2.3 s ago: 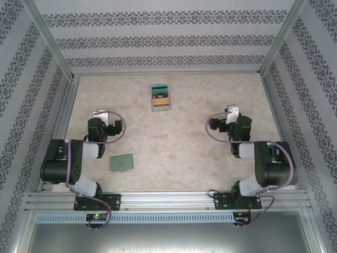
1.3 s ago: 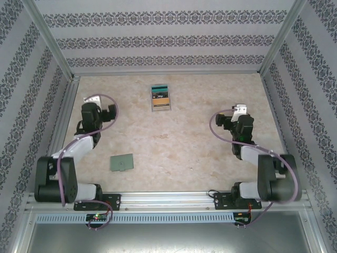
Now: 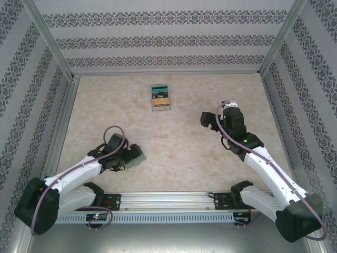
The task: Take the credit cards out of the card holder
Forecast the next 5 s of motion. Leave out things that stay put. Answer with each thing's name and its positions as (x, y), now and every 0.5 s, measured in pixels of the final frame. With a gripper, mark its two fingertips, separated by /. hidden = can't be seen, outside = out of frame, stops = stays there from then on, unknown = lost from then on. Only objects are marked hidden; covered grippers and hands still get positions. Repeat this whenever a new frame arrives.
green card holder: (133, 159) (165, 144) (172, 141) (172, 141) (172, 141) (168, 142) (164, 144) stops
robot's left gripper: (125, 163)/(139, 153) (154, 148)/(169, 142) (135, 135)/(153, 129) (127, 139)/(146, 134) (127, 140)/(145, 135) (130, 141)/(148, 136) (150, 139)/(150, 139) (159, 143)/(159, 143) (159, 143)/(160, 143) (154, 140)/(155, 140) (147, 137)/(148, 136)
robot's right gripper: (206, 114)/(224, 117) (198, 122)/(216, 124) (179, 135)/(195, 136) (170, 138)/(179, 138) (170, 141)/(178, 141) (174, 141)/(174, 141) (168, 140)/(168, 140) (165, 144)/(165, 144) (165, 138)/(165, 138) (162, 143)/(167, 142) (162, 145)/(169, 143)

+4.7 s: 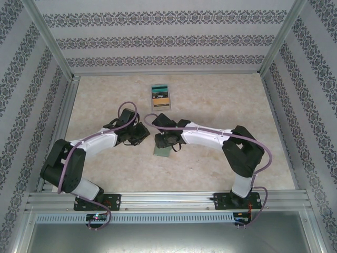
robot's left gripper: (148, 136)/(149, 135) (147, 138)/(148, 136) (151, 138)/(152, 137) (160, 142)/(160, 142) (161, 143)/(161, 143) (154, 138)/(156, 137) (165, 140)/(165, 140) (169, 141)/(169, 141) (169, 141)/(169, 141) (150, 139)/(153, 137) (140, 142)/(144, 138)
robot's right gripper: (160, 143)/(166, 141) (162, 146)/(170, 143) (166, 143)/(166, 143) (165, 143)/(165, 143) (161, 137)/(162, 137) (166, 144)/(166, 144) (166, 146)/(167, 145) (168, 144)/(169, 144) (174, 143)/(174, 143) (169, 148)/(179, 148) (158, 141)/(170, 142)

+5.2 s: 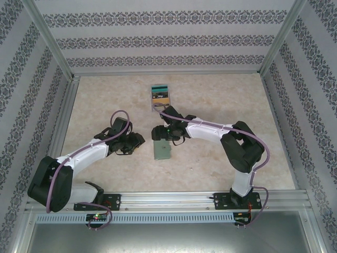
green card holder: (162, 149) (162, 149) (162, 149) (162, 150) (164, 149) (167, 149) (165, 149) (156, 151) (156, 151) (164, 150) (164, 150)
robot's left gripper: (138, 146)/(143, 142) (138, 146)/(143, 142) (138, 146)/(143, 142) (148, 142)/(150, 140) (160, 144)/(160, 144) (163, 145)/(163, 145) (160, 144)/(163, 142) (130, 135)/(140, 127) (132, 142)/(142, 134) (143, 145)/(150, 140) (144, 145)/(150, 141)
robot's right gripper: (155, 137)/(167, 137) (158, 149)/(169, 146) (161, 148)/(168, 146) (165, 146)/(165, 146) (166, 146)/(167, 145) (172, 144)/(173, 144) (179, 145)/(180, 144) (156, 136)/(157, 136) (177, 139)/(177, 139) (178, 142)/(188, 141) (176, 134)/(179, 133)

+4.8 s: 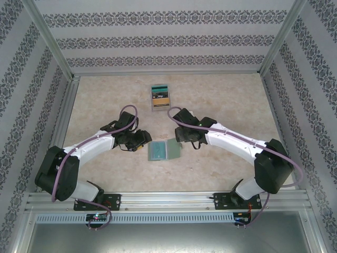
robot's left gripper: (143, 145)/(150, 141) (149, 146)/(155, 143) (152, 149)/(158, 146) (155, 148)/(161, 145) (157, 147)/(164, 144) (153, 148)/(160, 145) (154, 150)/(161, 147) (154, 147)/(162, 144) (154, 149)/(161, 147) (154, 150)/(162, 148) (157, 149)/(170, 145)
robot's right gripper: (180, 135)/(190, 133) (176, 145)/(178, 144) (178, 149)/(181, 149) stops

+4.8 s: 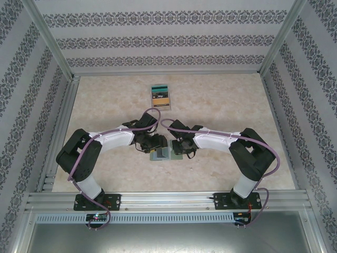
green card holder: (166, 150) (166, 150) (170, 151) (170, 151) (174, 152) (172, 151) (172, 151) (172, 151) (172, 151) (168, 151) (168, 151)
robot's left gripper: (156, 150)/(166, 147) (157, 149)/(171, 144) (160, 149)/(174, 144) (160, 149)/(174, 145) (164, 150)/(178, 146) (159, 149)/(173, 144) (164, 145)/(167, 144) (169, 147)/(172, 147) stops
robot's right gripper: (178, 151)/(182, 150) (177, 151)/(184, 150) (181, 147)/(191, 147) (178, 149)/(190, 150) (172, 152)/(184, 153) (178, 155)/(187, 155) (185, 152)/(185, 152) (188, 154)/(188, 154) (187, 153)/(187, 153) (183, 153)/(183, 153) (183, 153)/(183, 153)

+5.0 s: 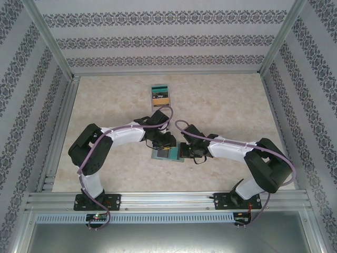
robot's left gripper: (171, 148)/(175, 147) (168, 150)/(172, 149) (169, 150)/(171, 150) (169, 151)/(171, 151) (169, 151)/(172, 150) (169, 151)/(171, 150) (168, 151)/(170, 151) stops
robot's right gripper: (183, 153)/(183, 153) (182, 153)/(182, 153) (181, 153)/(182, 153) (181, 153)/(181, 153) (181, 153)/(181, 153) (181, 153)/(181, 153) (181, 153)/(181, 153) (180, 152)/(180, 152) (180, 152)/(180, 152) (176, 148)/(176, 148) (177, 151)/(177, 151)

